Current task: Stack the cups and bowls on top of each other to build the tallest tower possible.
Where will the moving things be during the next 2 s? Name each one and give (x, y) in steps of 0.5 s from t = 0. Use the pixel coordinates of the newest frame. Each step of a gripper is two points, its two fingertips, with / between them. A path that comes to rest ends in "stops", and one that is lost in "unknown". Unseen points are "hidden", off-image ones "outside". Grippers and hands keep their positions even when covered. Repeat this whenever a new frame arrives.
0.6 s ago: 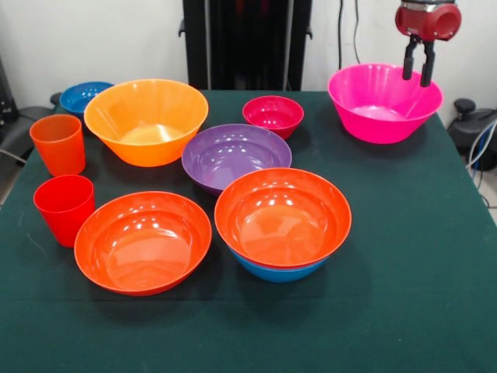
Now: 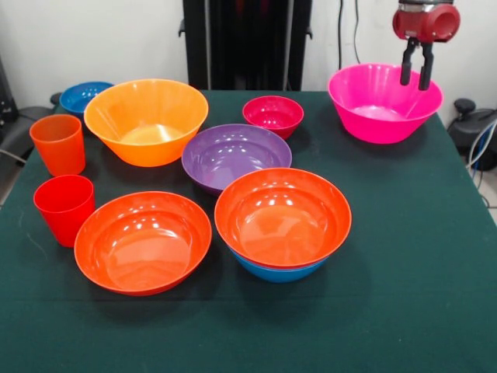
gripper: (422, 90)/(407, 85) (420, 92)/(406, 88) (420, 105)/(406, 100) (413, 124)/(400, 118) (406, 140)/(393, 134)

